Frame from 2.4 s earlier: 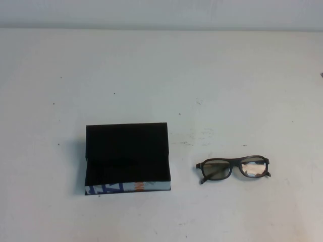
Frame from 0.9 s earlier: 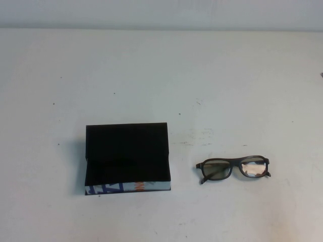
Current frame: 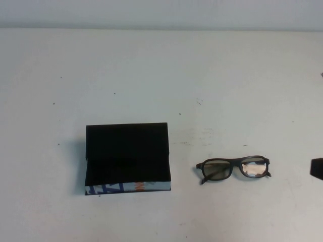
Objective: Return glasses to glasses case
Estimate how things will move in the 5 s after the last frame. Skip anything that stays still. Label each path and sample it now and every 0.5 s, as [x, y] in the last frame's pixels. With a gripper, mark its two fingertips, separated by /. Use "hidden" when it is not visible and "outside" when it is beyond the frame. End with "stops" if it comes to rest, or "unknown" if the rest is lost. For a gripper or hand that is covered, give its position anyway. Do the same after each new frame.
black-framed glasses: [234, 169] [234, 169] [234, 169] [234, 169] [234, 169] [234, 169] [235, 172] [230, 171] [182, 158] [162, 164] [142, 170]
robot's right gripper: [321, 167]/[321, 167] [250, 172]/[251, 171] [248, 178]/[244, 160] [236, 172]/[232, 155] [235, 174]/[231, 158] [235, 176]/[231, 160] [236, 174]/[234, 167] [240, 177]/[240, 175] [168, 158]/[168, 155] [130, 173]/[130, 170] [127, 172]/[127, 169]

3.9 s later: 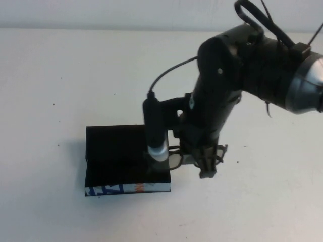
black-framed glasses: [186, 157] [166, 163] [146, 169] [130, 174] stops
robot's left gripper: outside outside outside outside outside outside outside outside outside outside [84, 231]/[84, 231]
robot's right gripper: [188, 160]/[187, 157] [130, 170]/[129, 167] [126, 171]/[126, 168] [130, 175]/[129, 172] [130, 177]/[130, 174] [130, 181]/[128, 168] [135, 150]/[137, 135] [160, 153]/[160, 153] [147, 156]/[147, 156] [139, 149]/[139, 149] [162, 130]/[162, 130]

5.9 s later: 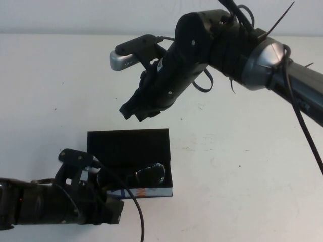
black glasses case with printed side: [129, 164] [129, 164] [129, 167] [129, 167] [127, 168] [126, 171] [125, 175] stops
robot's left gripper: [124, 203]/[124, 203] [123, 199]/[123, 199] [122, 199]/[122, 199] [122, 200]/[122, 200] [121, 199]/[121, 199] [121, 195]/[121, 195] [117, 201]/[117, 201] [113, 197]/[113, 197] [55, 152]/[55, 152] outside outside
robot's right gripper: [139, 111]/[140, 111] [136, 111]/[136, 111] [132, 123]/[132, 123] [136, 130]/[136, 130] [123, 130]/[123, 130] [128, 152]/[128, 152] [129, 175]/[129, 175] [134, 184]/[134, 184] [127, 166]/[127, 166] [186, 183]/[186, 183] [248, 230]/[248, 230]

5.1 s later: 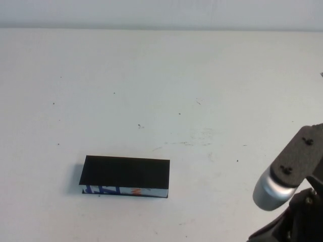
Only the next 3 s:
robot's right gripper: outside [256, 196]/[256, 196] outside outside outside stops

